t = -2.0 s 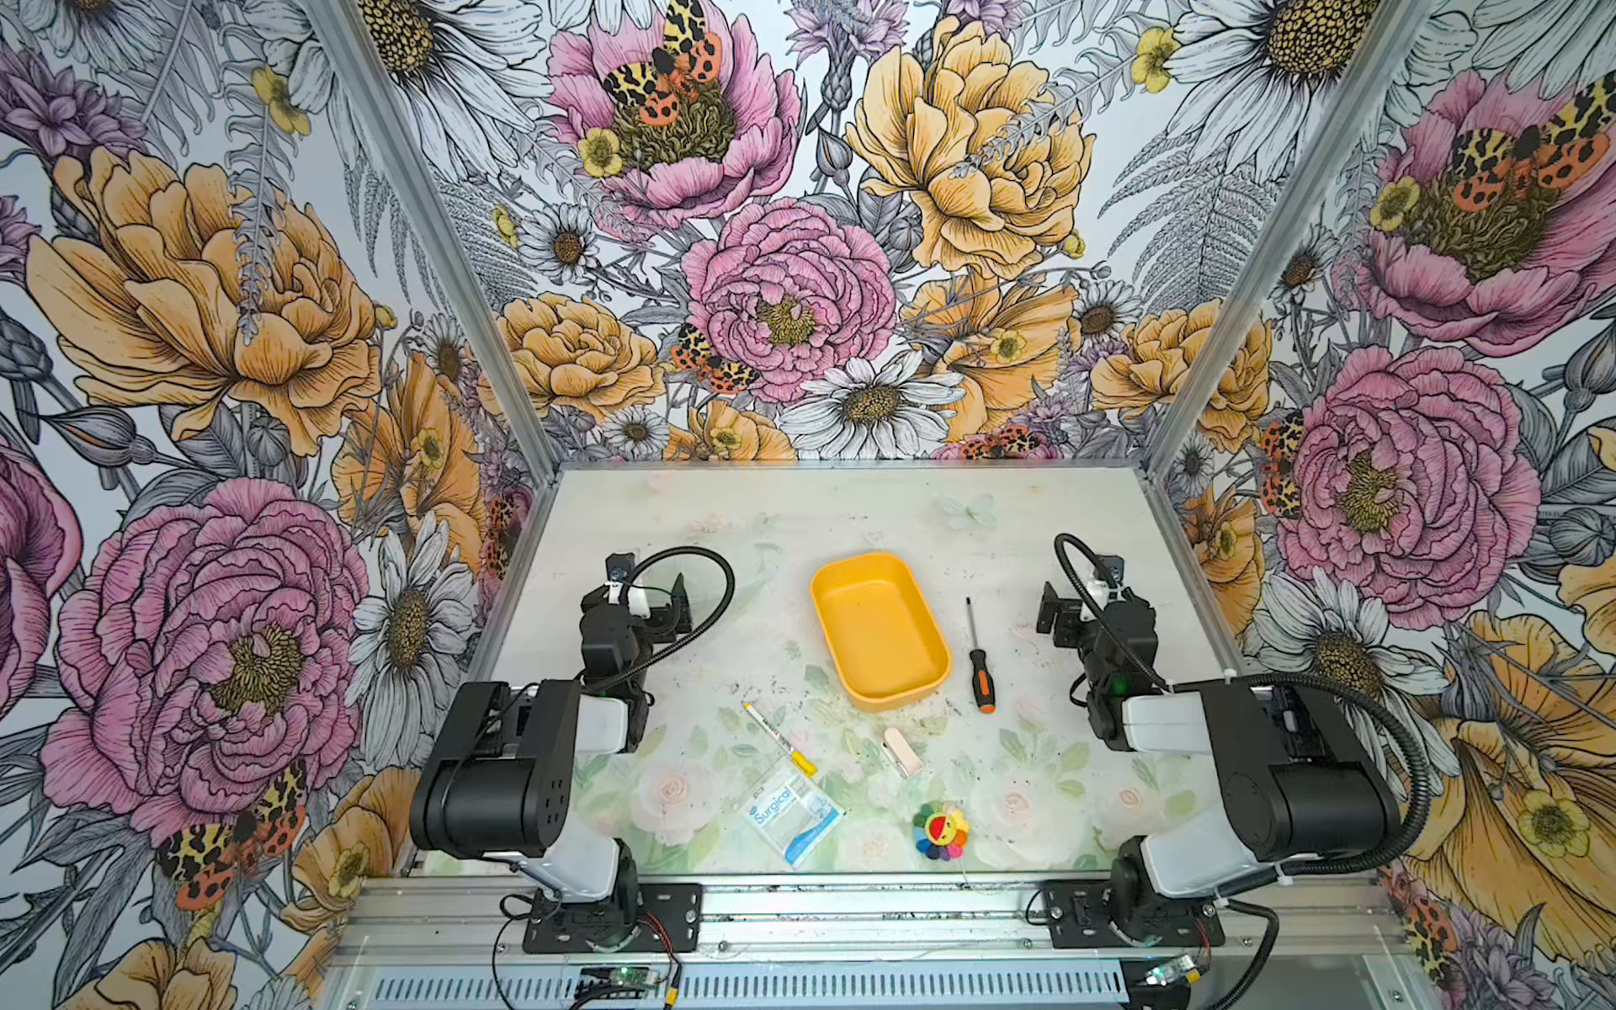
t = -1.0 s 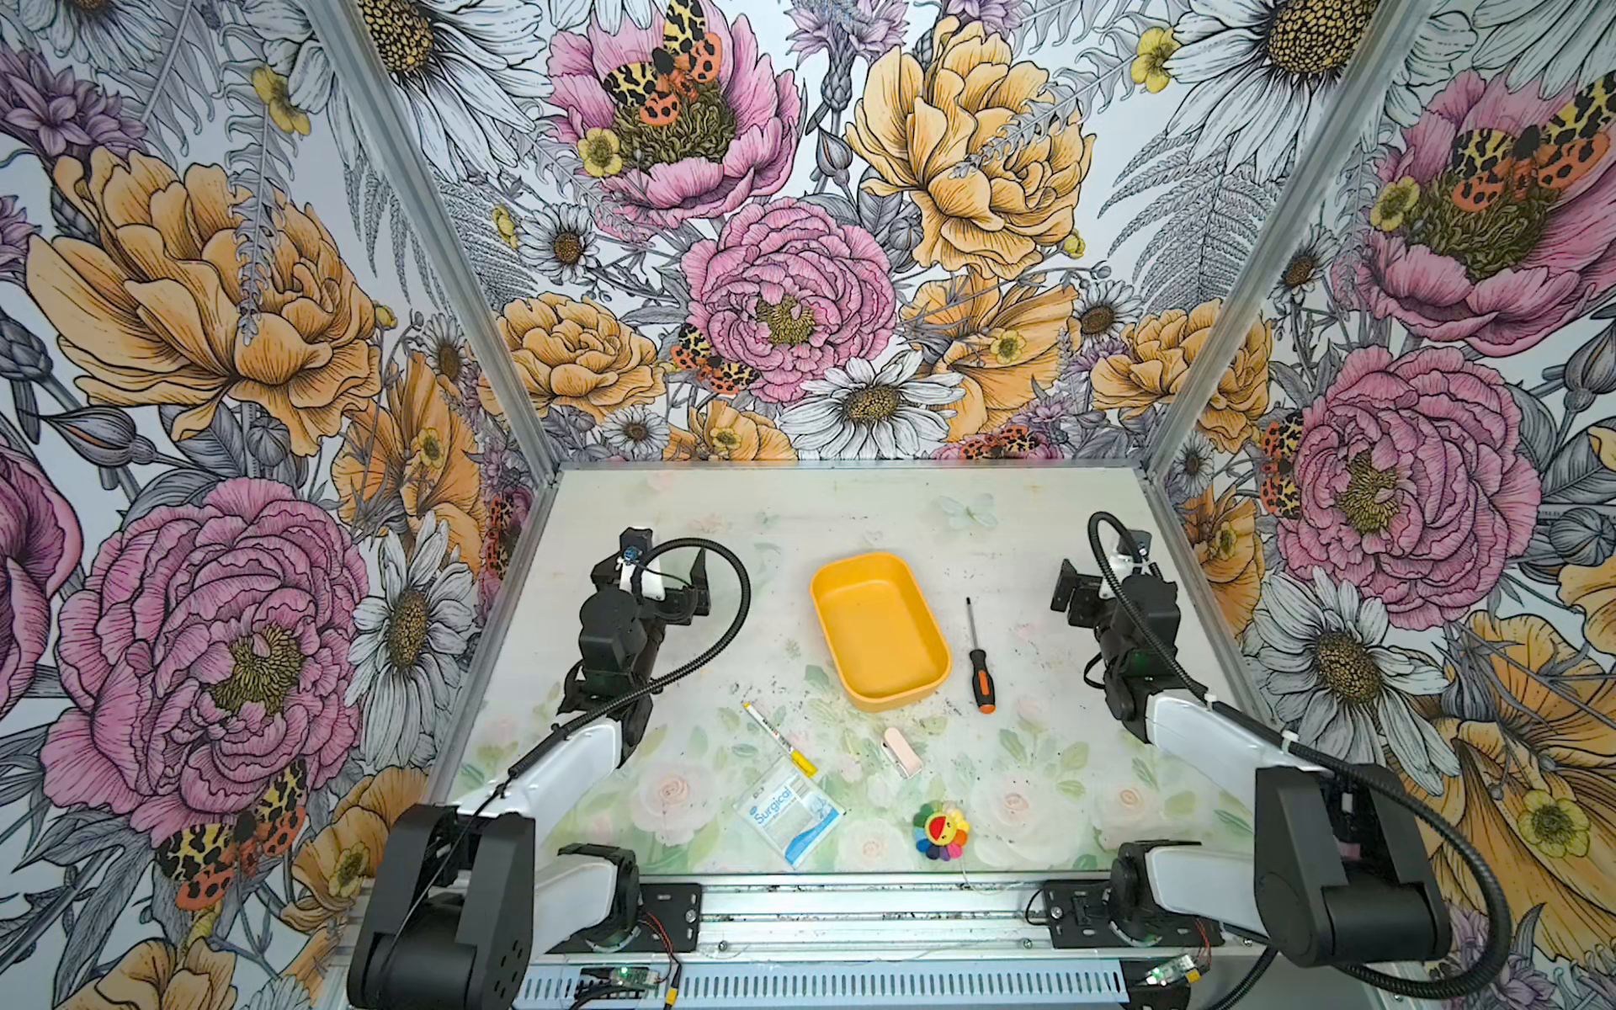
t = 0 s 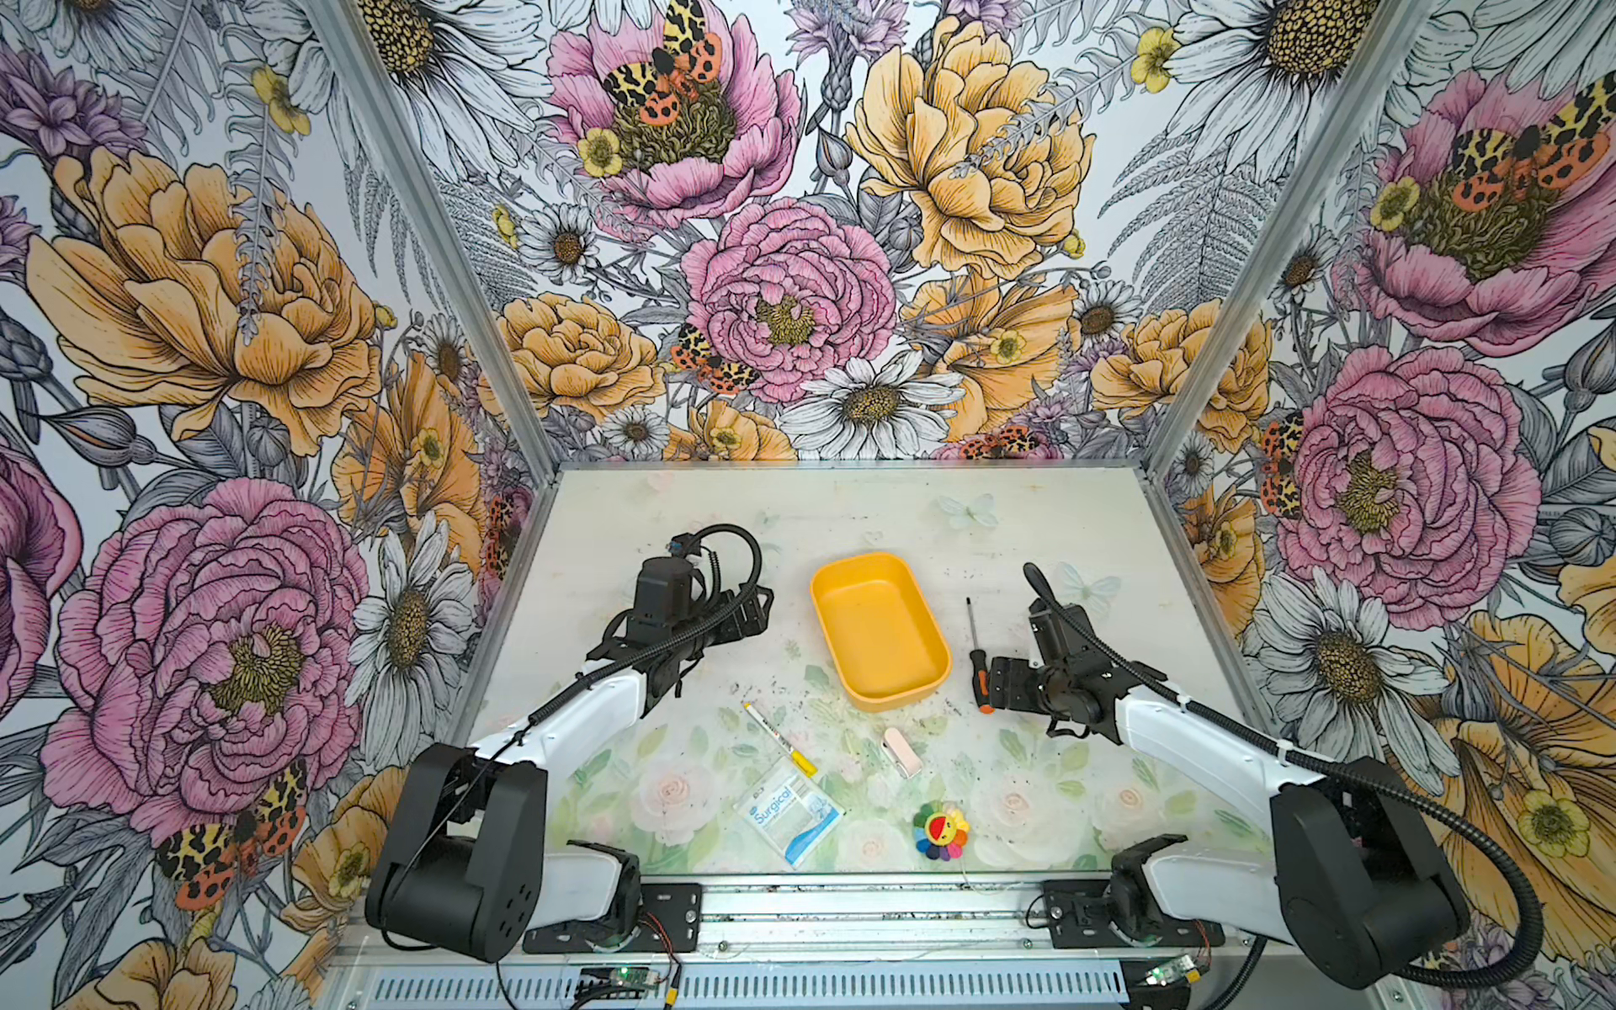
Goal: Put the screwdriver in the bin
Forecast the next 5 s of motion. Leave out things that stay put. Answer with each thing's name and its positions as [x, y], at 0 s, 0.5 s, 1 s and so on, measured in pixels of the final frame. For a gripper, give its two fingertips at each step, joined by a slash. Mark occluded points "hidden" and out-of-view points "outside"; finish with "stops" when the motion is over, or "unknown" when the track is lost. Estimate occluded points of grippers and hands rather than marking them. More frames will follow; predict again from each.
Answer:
black and orange screwdriver: [980, 664] [977, 664] [977, 659] [978, 646] [982, 563] [924, 598] [889, 631] stops
right gripper: [980, 679]/[1000, 659] [972, 684]/[985, 659] [975, 684]/[985, 667] [974, 673]/[985, 657] [972, 604]/[990, 588] [922, 634]/[937, 616] [886, 659]/[896, 636] stops

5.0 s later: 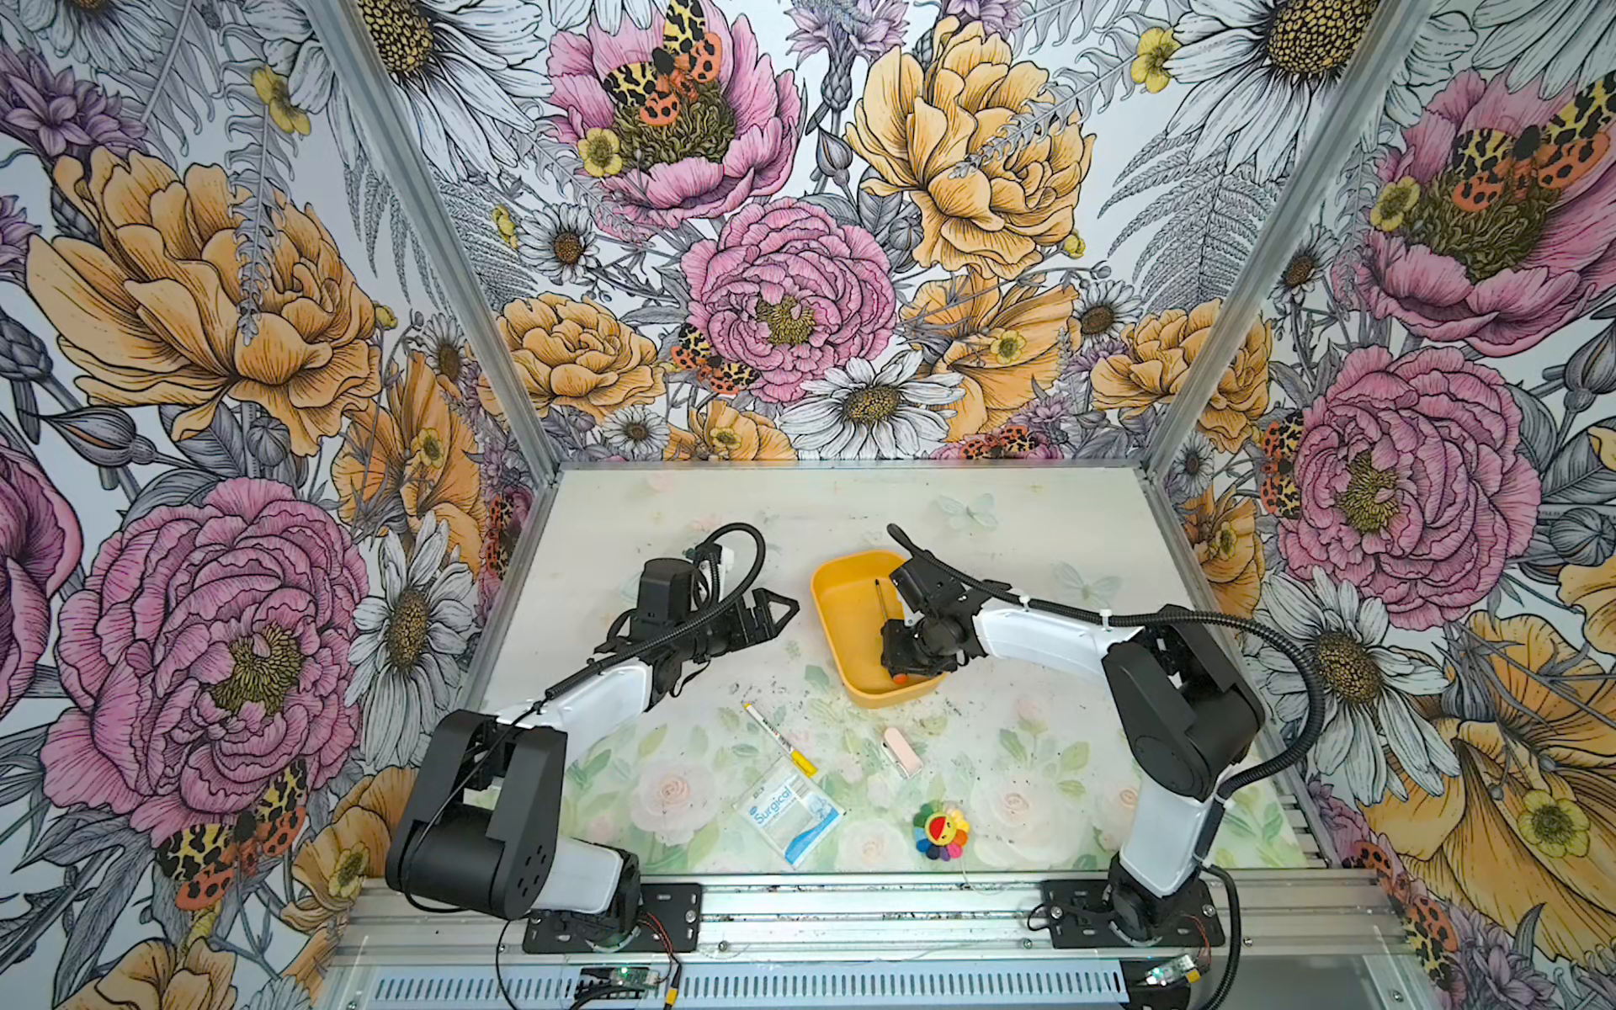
left gripper: [800, 603]/[768, 591] [800, 603]/[768, 590] [800, 601]/[768, 588] [799, 598]/[765, 586] [803, 598]/[768, 588] [779, 589]/[750, 581] [715, 560]/[674, 556] [663, 572]/[617, 579] [666, 583]/[618, 588] [681, 586]/[633, 588] [679, 578]/[631, 581]
right gripper: [884, 662]/[896, 639] [879, 656]/[899, 626] [881, 649]/[899, 619] [891, 637]/[906, 608] [924, 626]/[939, 601] [977, 618]/[998, 599] [1026, 596]/[1054, 587] [1051, 594]/[1081, 593] [1060, 593]/[1088, 593] [1060, 586]/[1086, 586] [1059, 580]/[1084, 580]

